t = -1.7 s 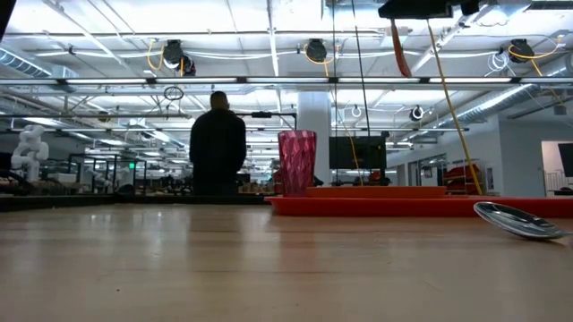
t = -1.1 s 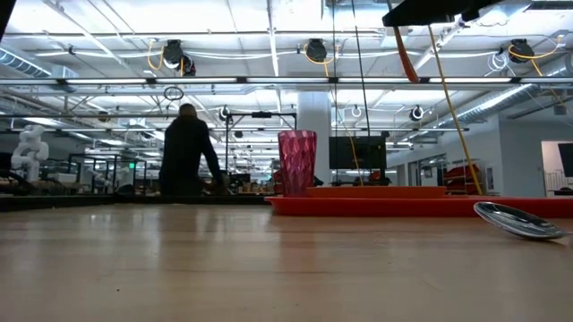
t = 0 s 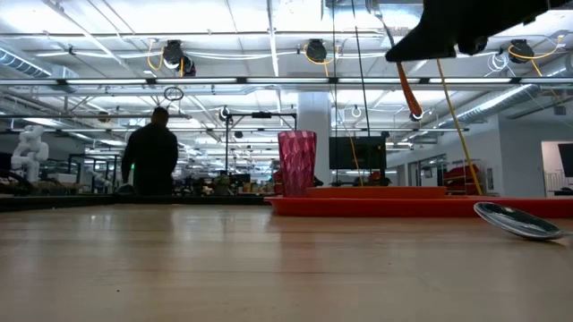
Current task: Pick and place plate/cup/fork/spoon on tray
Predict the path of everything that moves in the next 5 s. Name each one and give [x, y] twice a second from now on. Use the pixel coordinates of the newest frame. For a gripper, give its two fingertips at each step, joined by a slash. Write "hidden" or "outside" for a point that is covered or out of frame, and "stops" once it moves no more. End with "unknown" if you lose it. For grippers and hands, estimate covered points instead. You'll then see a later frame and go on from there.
fork with orange handle: [397, 60] [420, 101] [445, 136] [469, 172] [473, 194] [471, 201] stops
robot's left gripper: outside [219, 26]/[241, 22] [221, 19]/[243, 13] [221, 18]/[243, 13] [221, 18]/[243, 13] [228, 15]/[251, 7] [234, 13]/[257, 5] [240, 29]/[261, 29] [241, 39]/[262, 41] stops
robot's right gripper: [391, 53]/[392, 53] [419, 121]/[420, 121] [441, 136]/[442, 136] [462, 170]/[463, 170] [465, 198]/[467, 198] [461, 195]/[471, 198] [440, 178]/[449, 183] [478, 188]/[482, 190] [487, 195]/[487, 195] [478, 205]/[478, 205] [473, 200]/[473, 200]

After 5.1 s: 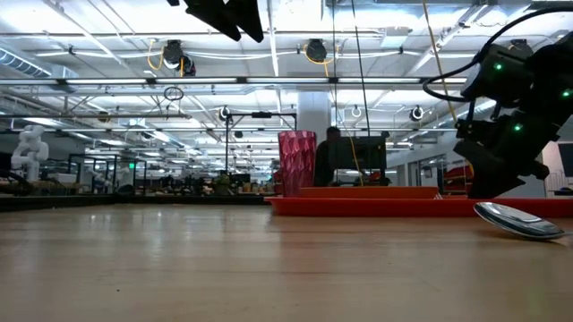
robot's left gripper: [241, 39]/[263, 41] [242, 40]/[263, 42] [242, 40]/[263, 42] [242, 40]/[262, 41] [248, 12]/[268, 8] outside outside outside outside outside outside
robot's right gripper: [469, 198]/[469, 198] [471, 200]/[472, 200] [480, 203]/[481, 203] [469, 193]/[469, 193] [457, 147]/[457, 148] [479, 128]/[479, 128] outside outside outside outside outside

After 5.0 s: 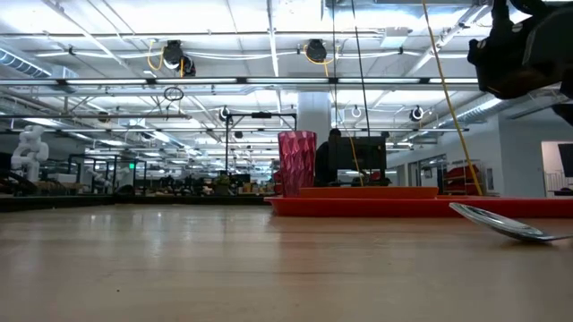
spoon with yellow handle: [530, 227] [523, 200] [512, 164] [501, 128] [494, 108] [500, 153] [498, 173] [494, 187] [491, 200] stops
robot's right gripper: outside outside [550, 137]/[552, 137] [488, 82]/[490, 82] [477, 109]/[480, 109] [485, 150]/[487, 150] [471, 173]/[474, 173] [479, 187]/[482, 187] [476, 199]/[479, 198] [473, 196]/[482, 195] [426, 157]/[435, 162]

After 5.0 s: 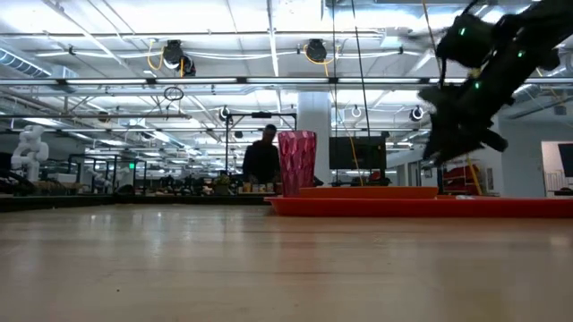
robot's left gripper: outside outside [266, 29]/[283, 30] [251, 63]/[265, 69] [230, 110]/[239, 116] [196, 105]/[203, 104] [175, 109]/[175, 106] [152, 91]/[152, 91] [146, 73]/[146, 72] stops
robot's right gripper: [426, 157]/[435, 162] [389, 37]/[387, 50] [444, 4]/[429, 16] [455, 49]/[454, 49] [466, 65]/[466, 66] [473, 60]/[473, 60] [467, 73]/[467, 73] [467, 70]/[467, 70] [473, 59]/[473, 59] [464, 73]/[464, 73] [461, 81]/[461, 81]

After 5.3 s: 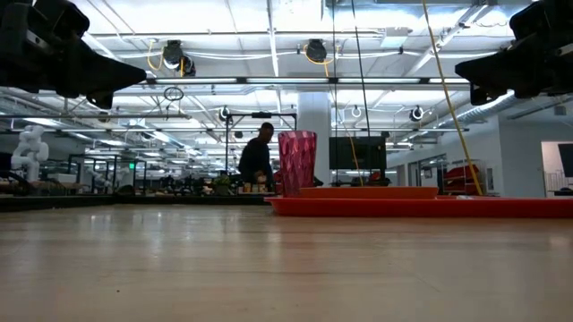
robot's left gripper: [146, 73]/[146, 73] [147, 74]/[147, 74] [144, 86]/[144, 86] [135, 67]/[135, 67] [135, 75]/[133, 74] stops

